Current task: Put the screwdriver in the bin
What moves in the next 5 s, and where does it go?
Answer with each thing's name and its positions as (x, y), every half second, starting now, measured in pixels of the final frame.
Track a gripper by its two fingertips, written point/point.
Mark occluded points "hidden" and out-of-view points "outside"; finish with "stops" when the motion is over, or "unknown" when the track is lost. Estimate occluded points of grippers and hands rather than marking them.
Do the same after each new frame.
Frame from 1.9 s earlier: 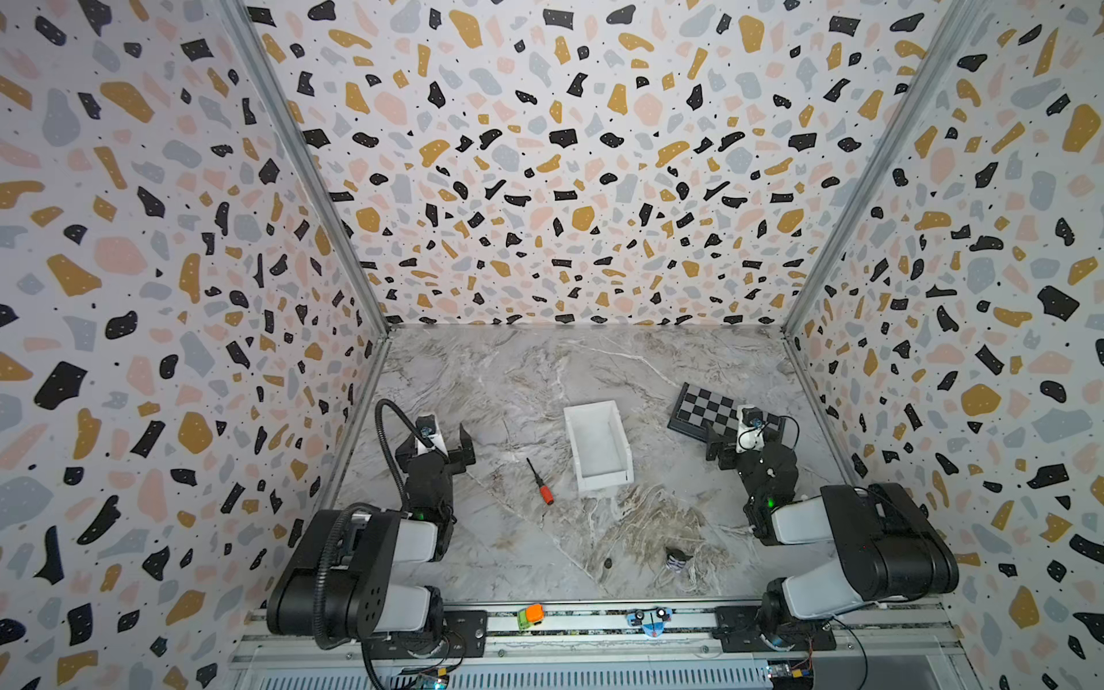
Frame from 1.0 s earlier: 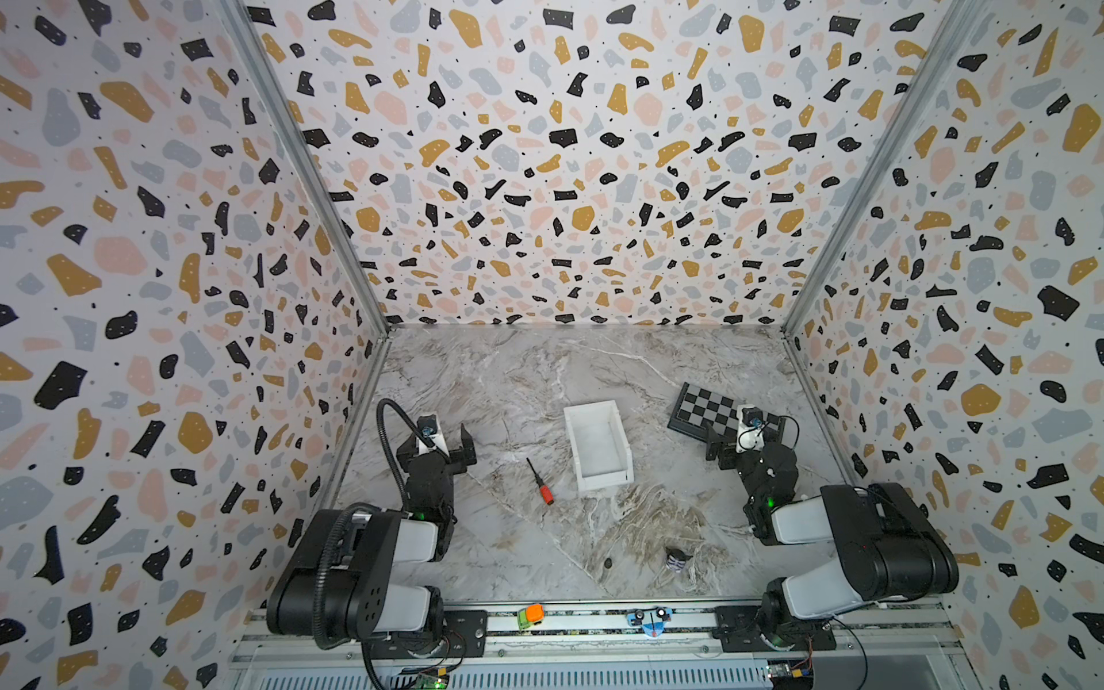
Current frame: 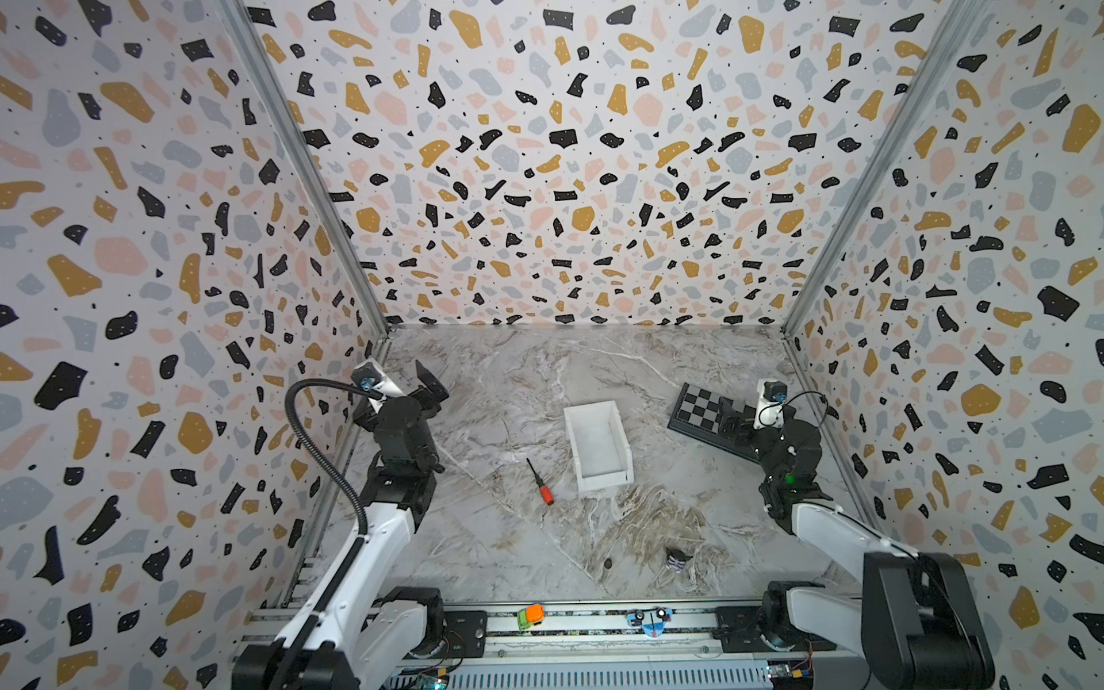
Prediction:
left gripper: (376, 381)/(416, 359) (442, 426)/(469, 395) (518, 467)/(538, 444) (541, 487)/(560, 470) (537, 493)/(559, 477) (536, 495)/(557, 481) (539, 494)/(551, 487) (540, 493)/(550, 487) (538, 489)/(549, 484) (571, 444)/(582, 440) (600, 439)/(611, 437)
right gripper: (721, 409)/(756, 409) (669, 367)/(706, 376) (658, 389)/(690, 386) (671, 395)/(689, 384) (679, 403)/(700, 391) (681, 405)/(702, 393) (684, 405)/(705, 393) (685, 405)/(706, 393) (686, 402)/(708, 393) (688, 403)/(710, 395) (694, 405)/(720, 398)

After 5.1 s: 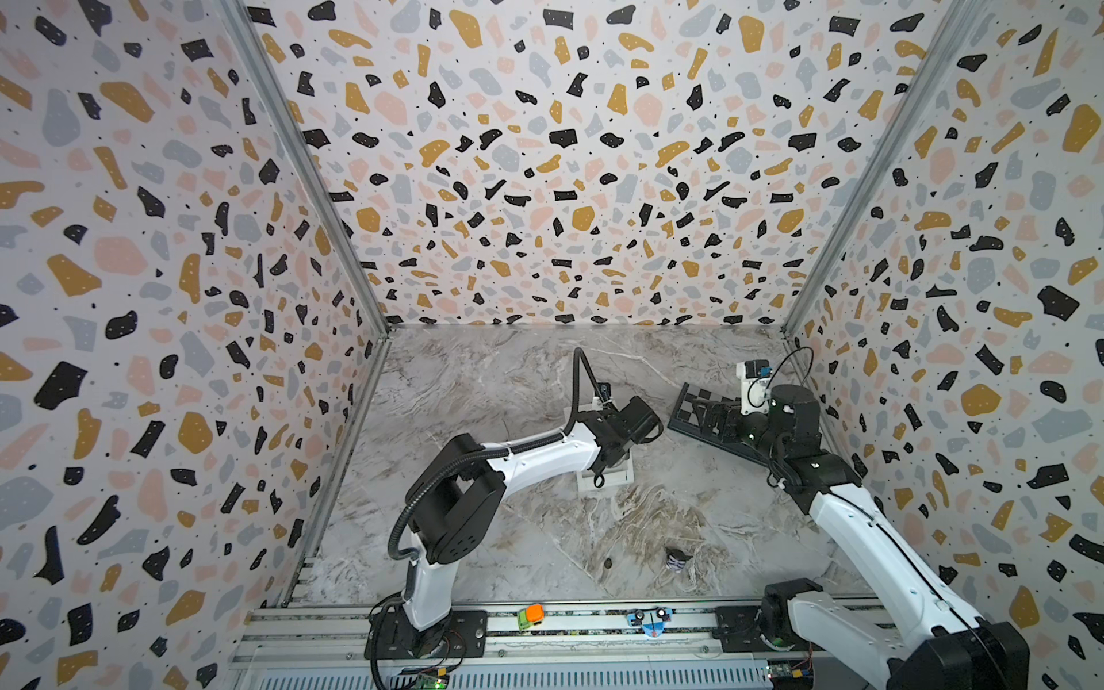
left gripper: (604, 440)/(614, 438) (600, 450)/(610, 448) (596, 457)/(608, 455) (595, 446)/(618, 444) (605, 411)/(635, 411) (504, 376)/(542, 376) (424, 373)/(476, 361) (401, 409)/(444, 395) (404, 428)/(445, 419) (418, 425)/(460, 419) (424, 424)/(465, 421)
right gripper: (695, 405)/(721, 398) (700, 407)/(728, 400) (700, 407)/(728, 400) (700, 407)/(728, 400) (700, 407)/(728, 400) (700, 407)/(728, 400) (678, 405)/(704, 395) (696, 416)/(726, 410) (721, 430)/(756, 426) (711, 430)/(748, 424) (707, 426)/(744, 423)

